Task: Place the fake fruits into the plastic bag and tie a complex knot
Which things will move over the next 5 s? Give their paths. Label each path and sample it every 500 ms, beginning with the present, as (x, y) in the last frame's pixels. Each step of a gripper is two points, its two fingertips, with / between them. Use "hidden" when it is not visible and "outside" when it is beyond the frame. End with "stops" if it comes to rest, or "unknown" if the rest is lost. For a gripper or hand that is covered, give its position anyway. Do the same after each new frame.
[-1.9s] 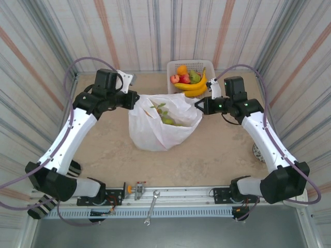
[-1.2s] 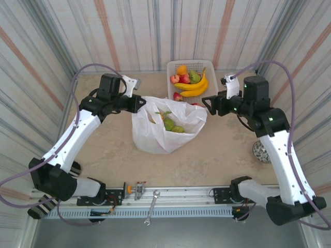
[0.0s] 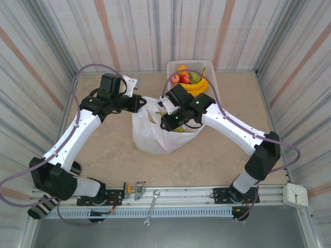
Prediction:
white plastic bag: (166, 125) (166, 125) (166, 125) (165, 125) (165, 125) (165, 125) (164, 123) (163, 114) (177, 115) (182, 116) (183, 116)
robot's left gripper: (146, 102)/(146, 102) (145, 102)/(145, 102) (144, 106)/(144, 106) (146, 104)/(146, 104) (149, 101)/(149, 101) (150, 101)/(150, 101) (149, 102)/(149, 102) (138, 83)/(138, 83) (147, 78)/(147, 78) (157, 77)/(157, 78) (142, 80)/(149, 86)
robot's right gripper: (162, 127)/(168, 124) (168, 124)/(169, 124) (175, 121)/(175, 121) (173, 118)/(182, 112) (195, 129)/(199, 110) (194, 133)/(191, 118) (188, 122)/(188, 122) (185, 101)/(185, 101) (197, 84)/(197, 84) (200, 83)/(200, 83) (201, 84)/(201, 84)

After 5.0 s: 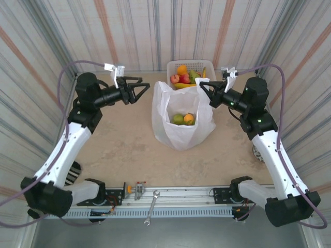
robot's left gripper: (142, 80)/(148, 85) (155, 91)/(168, 104) (167, 93)/(171, 97) (158, 75)/(158, 75) (154, 70)/(154, 70) (157, 78)/(157, 78) (157, 77)/(157, 77) (159, 81)/(159, 81) (160, 83)/(160, 83) (160, 85)/(160, 85) (153, 79)/(154, 83)
robot's right gripper: (201, 84)/(201, 84) (202, 85)/(202, 85) (202, 85)/(202, 85) (215, 75)/(215, 75) (218, 76)/(218, 76) (220, 79)/(225, 78) (205, 104)/(208, 98) (164, 107)/(169, 97) (160, 101)/(165, 86) (154, 97)/(155, 91) (154, 94)/(154, 94)

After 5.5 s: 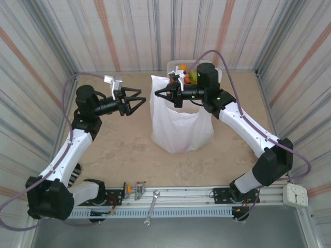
robot's left gripper: (141, 92)/(145, 99) (159, 94)/(161, 103) (164, 101)/(164, 101) (165, 99)/(165, 102) (164, 87)/(165, 94) (167, 95)/(167, 95) (168, 106)/(168, 107) (169, 109)/(169, 109) (169, 109)/(169, 109) (167, 107)/(167, 108) (150, 100)/(153, 107)
robot's right gripper: (155, 93)/(155, 93) (155, 94)/(155, 93) (155, 92)/(156, 86) (157, 82)/(157, 82) (156, 81)/(156, 81) (157, 82)/(157, 82) (158, 77)/(158, 77) (163, 72)/(166, 67) (211, 82)/(223, 68) (209, 100)/(214, 94) (201, 101)/(202, 100)

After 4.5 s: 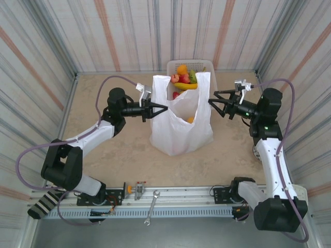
white plastic bag: (182, 117) (181, 119) (180, 119) (180, 119) (179, 119) (179, 119) (179, 120) stops
robot's left gripper: (167, 107)/(167, 108) (151, 100)/(154, 107) (167, 114)/(170, 129) (190, 80)/(197, 94) (195, 68)/(201, 81) (201, 78)/(202, 79) (200, 80)/(200, 80) (198, 83)/(198, 83) (196, 82)/(196, 82) (196, 80)/(196, 83) (158, 68)/(161, 83)
robot's right gripper: (209, 100)/(214, 93) (201, 101)/(202, 100) (201, 101)/(201, 101) (200, 102)/(200, 102) (200, 103)/(200, 103) (199, 105)/(200, 102) (207, 103)/(215, 88) (194, 98)/(194, 83) (189, 106)/(188, 104) (189, 110)/(189, 110) (190, 108)/(190, 108)

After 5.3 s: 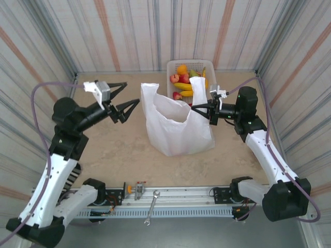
white plastic bag: (178, 121) (178, 121) (179, 121) (180, 121) (180, 122) (179, 124) (178, 127) (178, 131) (181, 134) (181, 137) (181, 138)
robot's left gripper: (127, 84)/(138, 99) (134, 105)/(147, 117) (147, 95)/(155, 108) (156, 93)/(158, 102) (159, 103)/(160, 109) (160, 109)/(160, 110) (153, 117)/(154, 117) (153, 122)/(153, 122) (164, 129)/(164, 129) (170, 135)/(170, 135) (171, 135)/(171, 135)
robot's right gripper: (192, 107)/(192, 107) (192, 107)/(192, 107) (193, 108)/(193, 108) (193, 108)/(193, 108) (193, 108)/(193, 108) (193, 108)/(193, 108) (198, 111)/(198, 111) (201, 115)/(201, 115) (194, 120)/(194, 120) (189, 125)/(189, 125) (185, 128)/(185, 128)

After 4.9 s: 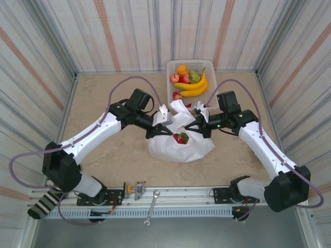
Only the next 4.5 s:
robot's left gripper: (172, 134)/(172, 134) (172, 133)/(172, 133) (173, 133)/(173, 133) (173, 133)/(173, 133) (172, 126)/(172, 133) (157, 100)/(160, 108) (173, 90)/(177, 94) (183, 90)/(183, 98) (184, 98)/(182, 110) (186, 108)/(185, 125)
robot's right gripper: (185, 128)/(185, 128) (184, 131)/(185, 126) (184, 131)/(185, 121) (183, 125)/(184, 123) (183, 123)/(183, 123) (183, 123)/(183, 123) (183, 122)/(183, 122) (183, 121)/(183, 121) (183, 120)/(183, 120) (184, 118)/(184, 118)

